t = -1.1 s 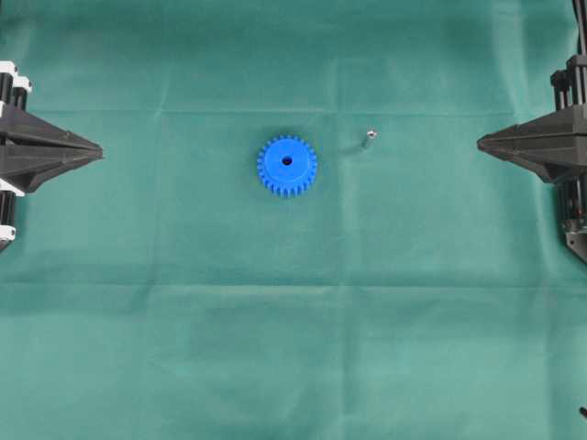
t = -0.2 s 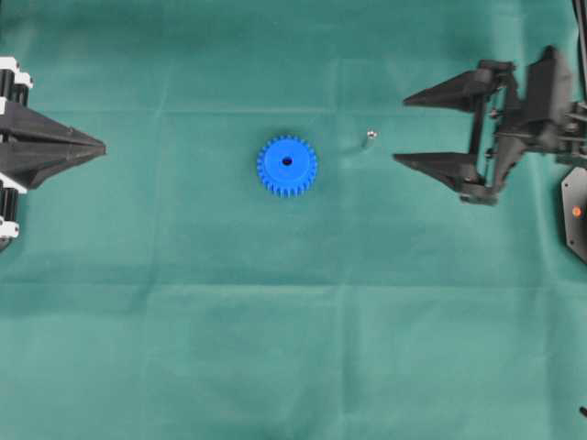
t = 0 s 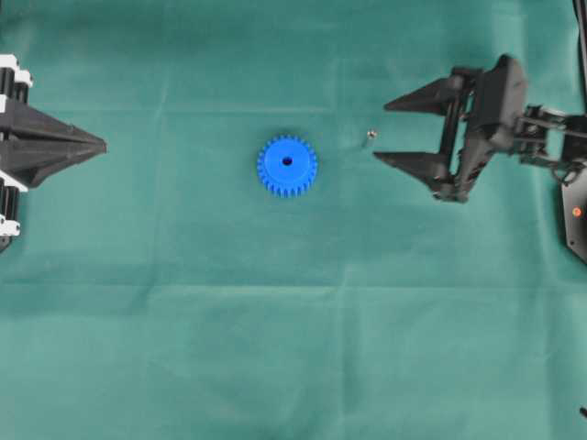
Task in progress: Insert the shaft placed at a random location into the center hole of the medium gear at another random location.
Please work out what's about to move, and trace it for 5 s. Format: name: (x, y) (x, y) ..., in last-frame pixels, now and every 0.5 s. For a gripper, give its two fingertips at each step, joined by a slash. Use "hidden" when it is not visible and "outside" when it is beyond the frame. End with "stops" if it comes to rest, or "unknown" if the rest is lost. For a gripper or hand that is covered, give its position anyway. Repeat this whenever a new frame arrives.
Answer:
small metal shaft: (369, 139) (369, 139) (369, 139) (368, 136) (368, 129) (354, 128) (321, 136) (288, 144) (283, 148) (284, 152) (286, 157)
robot's right gripper: (371, 157)/(381, 103) (354, 161)/(365, 113) (361, 141)/(363, 134) (360, 138)/(362, 131) (360, 125)/(361, 118) (347, 126)/(349, 117) (289, 142)/(290, 134) (271, 144)/(273, 136) (273, 150)/(274, 142) (273, 151)/(275, 143) (273, 157)/(275, 149)

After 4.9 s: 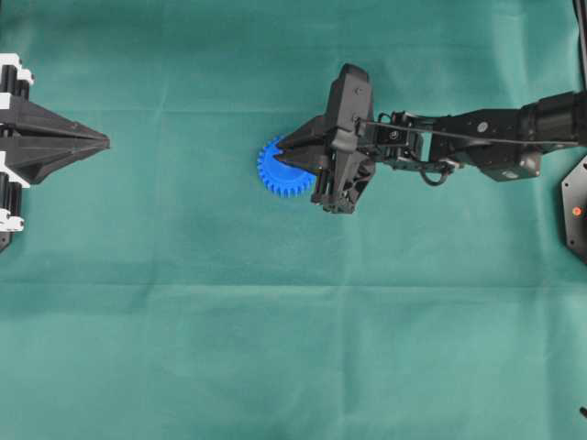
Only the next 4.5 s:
robot's right gripper: (273, 154)/(274, 147) (274, 159)/(275, 151) (274, 159)/(275, 151) (269, 176)/(279, 127) (288, 166)/(297, 114) (331, 168)/(340, 115) (337, 169)/(346, 115) stops

